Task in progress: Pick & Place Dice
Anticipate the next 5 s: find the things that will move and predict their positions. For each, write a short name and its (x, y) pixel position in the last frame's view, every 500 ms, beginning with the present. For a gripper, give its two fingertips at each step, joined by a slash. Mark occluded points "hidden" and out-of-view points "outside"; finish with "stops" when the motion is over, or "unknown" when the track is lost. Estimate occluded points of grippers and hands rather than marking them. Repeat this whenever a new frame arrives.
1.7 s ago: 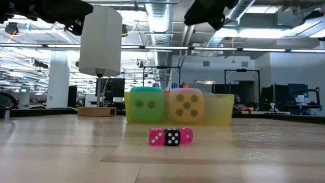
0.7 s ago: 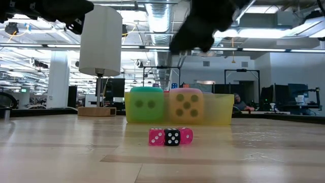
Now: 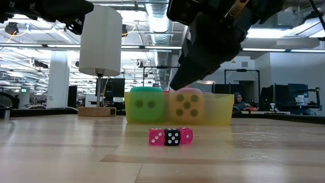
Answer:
robot's right gripper: (173, 84)/(172, 86) (183, 89)/(173, 97) (189, 134)/(174, 134) (191, 138)/(179, 137) (191, 137)/(179, 137) (191, 138)/(179, 137) (190, 138)/(178, 136) (187, 135)/(175, 134) (182, 157)/(170, 150) (192, 156)/(180, 151) (193, 157)/(180, 152)

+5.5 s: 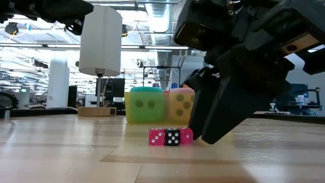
small pink die: (185, 136) (185, 136) (185, 136) (185, 136) (186, 136) (186, 136) (186, 136) (185, 136) (184, 136) (180, 125) (174, 88)
small black die: (172, 137) (172, 137) (172, 137) (172, 137) (172, 137) (172, 137) (171, 137) (170, 137) (168, 136) (164, 125) (160, 87)
small pink die: (156, 137) (156, 137) (156, 137) (156, 137) (156, 137) (156, 137) (156, 137) (154, 137) (153, 137) (151, 137) (147, 137)
robot's right gripper: (206, 145)/(191, 142) (191, 140)/(180, 137) (186, 136)/(176, 133) (187, 134)/(179, 133) (184, 133)/(180, 133) (188, 133)/(179, 133) (182, 138)/(172, 136) (184, 154)/(175, 150) (179, 151)/(172, 149) (167, 143)/(164, 142) (158, 70)/(157, 74)

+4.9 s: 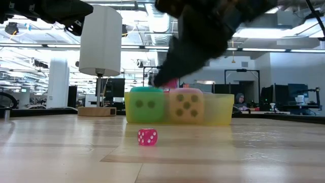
small pink die: (170, 82) (191, 114) (192, 125) (219, 125) (229, 126) (232, 127) stops
small black die: (155, 80) (179, 115) (179, 126) (173, 128) stops
robot's right gripper: (157, 85)/(155, 88) (178, 117)/(177, 117) (179, 119)/(178, 119) (196, 128)/(194, 127) (176, 100)/(176, 101) (211, 90)/(214, 92) (198, 86)/(205, 90) (214, 108)/(226, 108) (220, 119)/(231, 119) (220, 124)/(232, 125) (222, 125)/(234, 125)

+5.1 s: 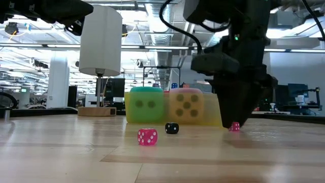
small pink die: (234, 127) (235, 127) (230, 118) (205, 86) (198, 66) (192, 77) (194, 78) hidden hidden hidden hidden
robot's right gripper: (225, 128)/(236, 128) (228, 134)/(236, 133) (226, 129)/(229, 129) (203, 92)/(207, 93) (194, 67)/(197, 68) (190, 80)/(193, 80) (187, 80)/(193, 80) (182, 76)/(184, 75) (181, 59)/(182, 59) (183, 51)/(183, 52) (199, 29)/(199, 30)

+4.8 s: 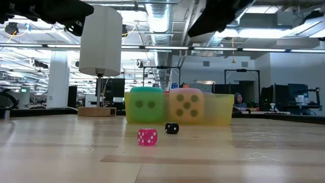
robot's left gripper: (92, 9)/(92, 9) (100, 3)/(100, 3) (127, 16)/(127, 16) (151, 22)/(151, 22) (155, 32)/(155, 32) (156, 31)/(156, 31) (155, 31)/(155, 31) (156, 34)/(156, 34) (178, 78)/(178, 78) (175, 85)/(171, 84) (175, 88)/(165, 86)
robot's right gripper: (188, 36)/(188, 37) (214, 15)/(214, 16) (237, 1)/(236, 2) (249, 11)/(249, 12) (261, 12)/(260, 12) (258, 29)/(258, 29) (257, 38)/(257, 38) (251, 44)/(251, 44) stops

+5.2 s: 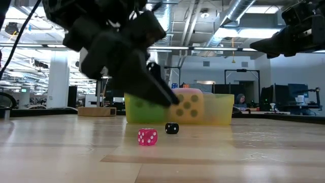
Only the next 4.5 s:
robot's left gripper: (176, 98)/(167, 99) (176, 127)/(164, 131) (175, 129)/(169, 131) (173, 130)/(171, 131) (173, 126)/(171, 127) (176, 56)/(175, 55) (165, 64)/(166, 64) (166, 72)/(167, 72) (166, 73)/(168, 73) (171, 62)/(170, 59)

